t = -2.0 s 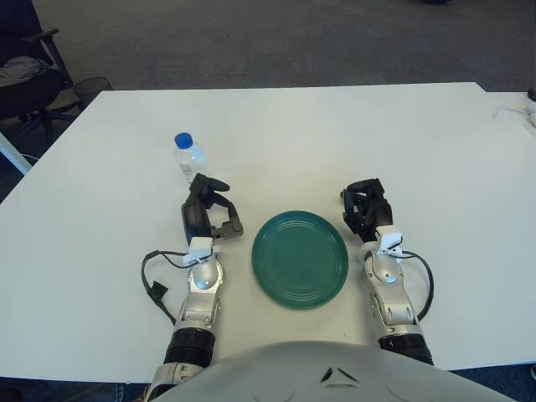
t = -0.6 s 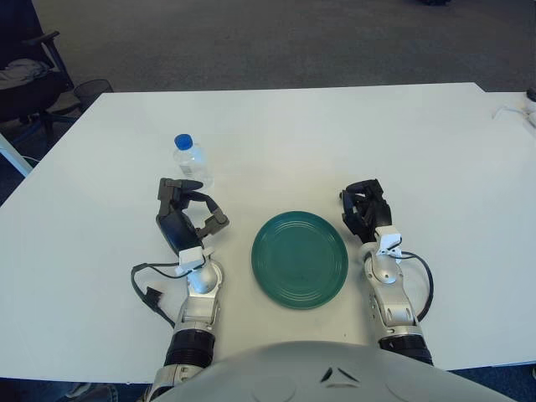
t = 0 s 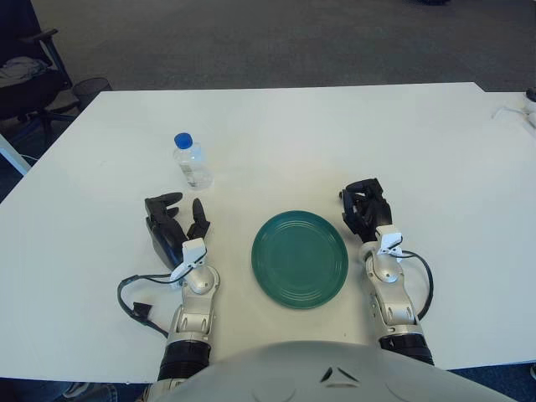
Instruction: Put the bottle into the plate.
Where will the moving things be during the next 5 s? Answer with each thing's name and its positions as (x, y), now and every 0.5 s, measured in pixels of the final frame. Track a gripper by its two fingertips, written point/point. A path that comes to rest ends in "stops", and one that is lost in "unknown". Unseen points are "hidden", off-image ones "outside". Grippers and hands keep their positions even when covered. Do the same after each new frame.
left gripper: (197, 199)/(182, 195) (194, 195)/(173, 194) (198, 193)/(177, 190) (216, 191)/(181, 176) (233, 189)/(185, 163) (236, 186)/(183, 158) (231, 182)/(175, 158) (237, 184)/(173, 162) (234, 190)/(165, 170) (224, 183)/(155, 169) (214, 177)/(144, 169)

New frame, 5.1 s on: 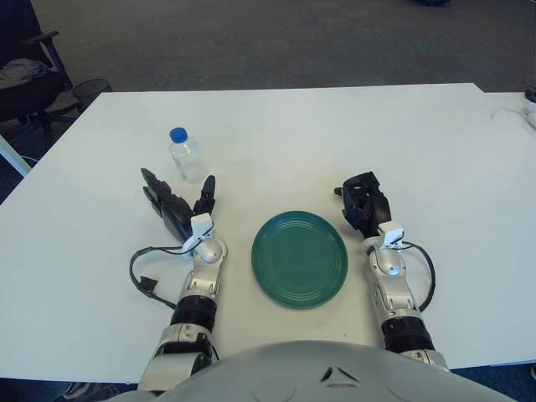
clear plastic bottle with blue cap: (188, 157) (188, 157) (188, 157) (188, 157) (187, 156) (183, 153) (180, 150) stops
left gripper: (212, 176)/(142, 168) (196, 168)/(125, 164) (196, 166)/(125, 163) (199, 164)/(130, 159) (201, 163)/(135, 154) (196, 161)/(133, 152) (192, 159)/(131, 150) (190, 157)/(131, 149) (192, 158)/(135, 147) (196, 158)/(140, 145) (197, 154)/(144, 138)

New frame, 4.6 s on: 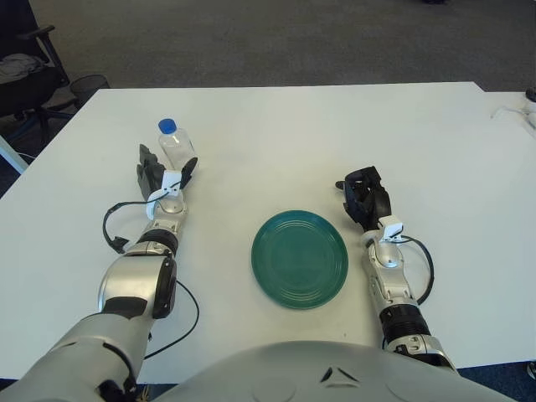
clear plastic bottle with blue cap: (178, 148) (178, 147) (178, 146) (178, 145) (186, 143) (194, 141) (201, 140) (207, 139) (214, 138) (224, 139) (232, 141)
left gripper: (197, 158)/(142, 145) (197, 153)/(145, 137) (197, 148)/(149, 128) (198, 143)/(152, 121) (205, 143)/(162, 121) (213, 144)/(173, 121) (219, 146)/(181, 122) (226, 148)/(191, 124) (232, 151)/(200, 126) (240, 151)/(213, 130) (247, 152)/(224, 133)

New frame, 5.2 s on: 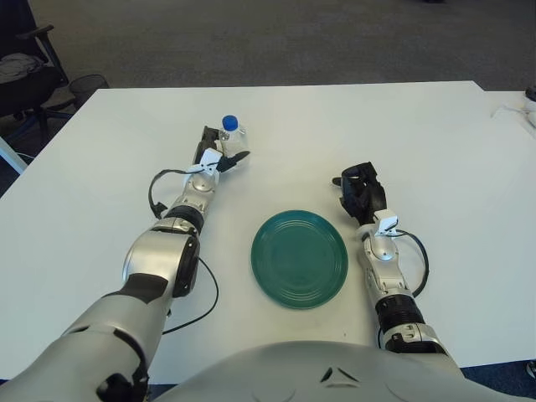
clear plastic bottle with blue cap: (234, 141) (243, 138) (252, 136) (258, 135) (260, 136) (259, 135) (263, 147) (270, 175) (276, 198) (291, 220) (294, 233)
green round plate: (300, 260) (300, 260) (300, 260) (300, 260) (300, 260) (300, 260) (300, 260) (300, 260) (300, 260) (300, 260) (299, 248)
left gripper: (250, 152)/(227, 134) (257, 148)/(235, 128) (264, 144)/(244, 122) (269, 142)/(250, 118) (271, 143)/(254, 118) (270, 146)/(261, 115) (268, 161)/(273, 125) (265, 190)/(285, 152) (265, 213)/(294, 178) (270, 234)/(309, 206) (279, 236)/(315, 218)

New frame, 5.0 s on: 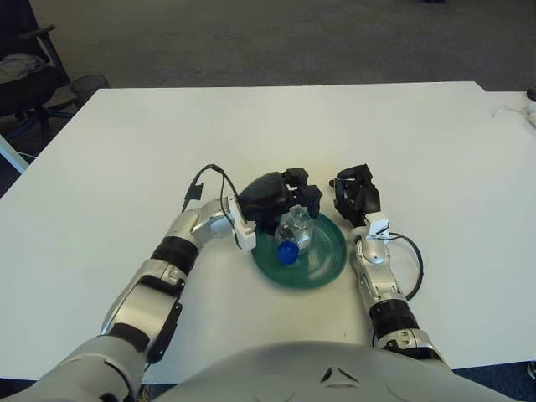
clear plastic bottle with blue cap: (294, 233) (296, 235) (293, 235) (291, 235) (291, 235) (292, 227) (291, 229) (294, 227) (307, 235) stops
green round plate: (299, 248) (293, 240) (291, 243) stops
left gripper: (279, 236)/(315, 218) (281, 234)/(317, 220) (279, 235)/(314, 221) (277, 235)/(312, 222) (276, 234)/(312, 223) (275, 232)/(311, 214) (274, 236)/(311, 216) (279, 234)/(312, 209) (282, 234)/(316, 202) (276, 240)/(321, 197) (267, 245)/(322, 197)
right gripper: (338, 179)/(338, 175) (333, 180)/(335, 176) (334, 180)/(335, 176) (334, 180)/(336, 176) (334, 180)/(336, 176) (332, 179)/(334, 175) (332, 179)/(333, 175) (332, 179)/(333, 175) (332, 179)/(333, 174) (330, 180)/(332, 172) (331, 183)/(334, 165)

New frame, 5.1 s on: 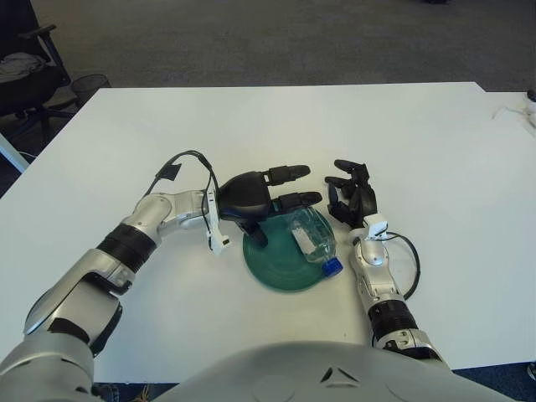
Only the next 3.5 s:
left gripper: (265, 245)/(322, 198) (263, 193)/(298, 122) (238, 124)/(239, 58) (200, 113)/(198, 80) (195, 137)/(196, 129) (207, 168)/(206, 163) (210, 173)/(210, 168) (215, 178)/(215, 172)
right gripper: (331, 183)/(334, 163) (332, 180)/(332, 171) stops

